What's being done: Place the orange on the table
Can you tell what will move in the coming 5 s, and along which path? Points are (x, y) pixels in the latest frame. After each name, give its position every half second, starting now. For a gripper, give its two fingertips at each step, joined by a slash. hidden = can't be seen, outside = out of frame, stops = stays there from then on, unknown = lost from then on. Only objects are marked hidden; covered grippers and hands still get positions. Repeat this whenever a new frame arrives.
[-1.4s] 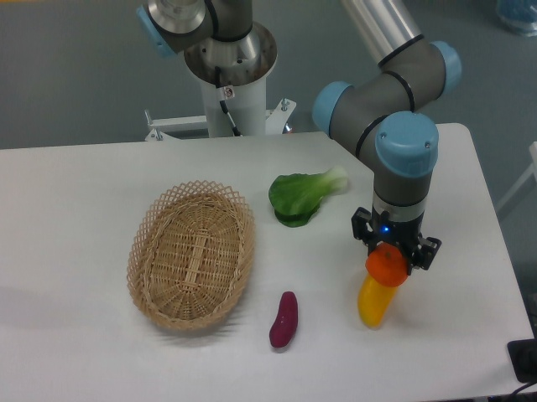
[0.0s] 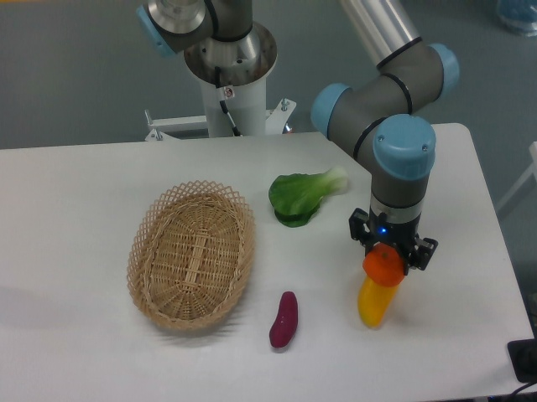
orange: (383, 265) (361, 268) (337, 272) (317, 281) (314, 288) (325, 294) stops
gripper: (402, 269)/(375, 257) (383, 269)/(359, 257) (353, 272)/(330, 258) (329, 284)/(307, 271) (333, 290)/(303, 274) (339, 294)/(300, 274) (354, 301)/(309, 289) (395, 299)/(347, 291) (433, 289)/(380, 281) (435, 274)/(385, 255) (431, 274)/(381, 255)

